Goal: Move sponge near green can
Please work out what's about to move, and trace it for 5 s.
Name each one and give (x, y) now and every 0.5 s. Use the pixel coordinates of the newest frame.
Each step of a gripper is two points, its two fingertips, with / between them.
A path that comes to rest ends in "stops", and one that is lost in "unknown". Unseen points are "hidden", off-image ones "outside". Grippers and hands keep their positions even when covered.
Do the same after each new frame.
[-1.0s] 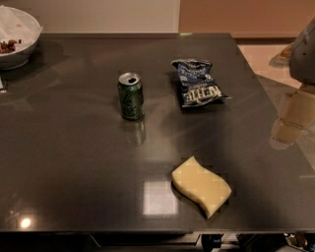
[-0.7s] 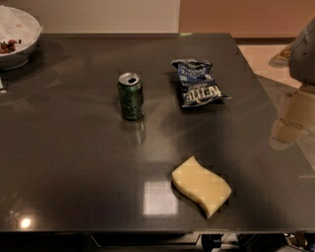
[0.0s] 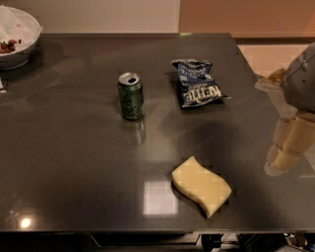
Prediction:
yellow sponge: (201, 187) (201, 187) (201, 187) (201, 187) (201, 187) (201, 188) (200, 192) (196, 188) (187, 168) (172, 147) (160, 133)
robot gripper: (256, 85)/(271, 173) (241, 108)/(261, 202) (229, 127)/(252, 224) (220, 139)/(244, 238) (214, 147)/(240, 247) (209, 156)/(233, 246) (206, 169)/(221, 229) (201, 172)/(210, 209) (192, 155)/(198, 184) (179, 135)/(182, 162) (166, 123)/(167, 147)

